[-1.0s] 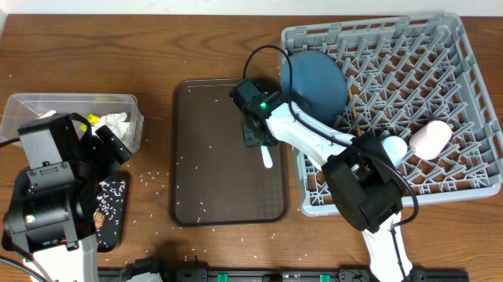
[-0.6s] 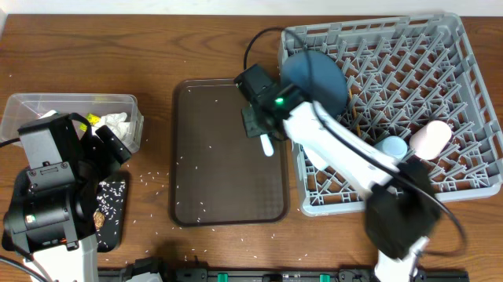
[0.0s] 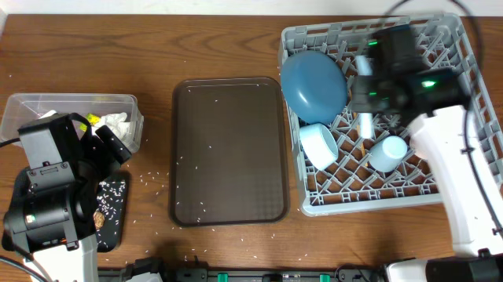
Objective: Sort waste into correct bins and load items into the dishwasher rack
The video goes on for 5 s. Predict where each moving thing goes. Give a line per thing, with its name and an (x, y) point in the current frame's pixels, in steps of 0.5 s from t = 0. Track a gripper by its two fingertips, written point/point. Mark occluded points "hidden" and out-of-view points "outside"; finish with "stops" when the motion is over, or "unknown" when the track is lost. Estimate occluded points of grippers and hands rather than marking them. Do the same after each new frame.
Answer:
light blue plastic knife: (365, 97) (381, 102) (367, 113) (362, 118) stops
robot's left gripper: (69, 167)/(113, 140) (69, 167)/(113, 140) (69, 167)/(113, 140) (69, 167)/(113, 140) (69, 167)/(113, 140) (69, 167)/(112, 140) (69, 167)/(112, 140) (69, 167)/(112, 140) (69, 167)/(112, 140) (71, 166)/(115, 139) (99, 127)/(149, 118)
robot's right gripper: (367, 97)/(368, 97) (381, 94)/(382, 94) (357, 93)/(380, 93) (318, 90)/(361, 77) (351, 120)/(402, 110) (398, 142)/(455, 143) (376, 159)/(421, 162) (372, 158)/(415, 160) stops

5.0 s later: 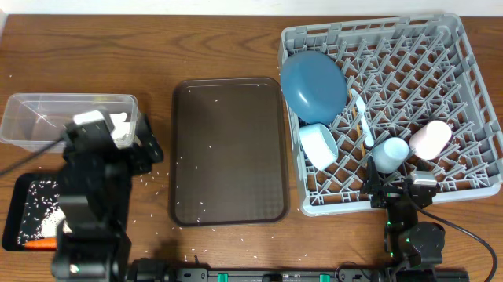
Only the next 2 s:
robot's left gripper: (99, 127)/(149, 118) (117, 155)/(164, 153) (135, 161)/(177, 160) stops

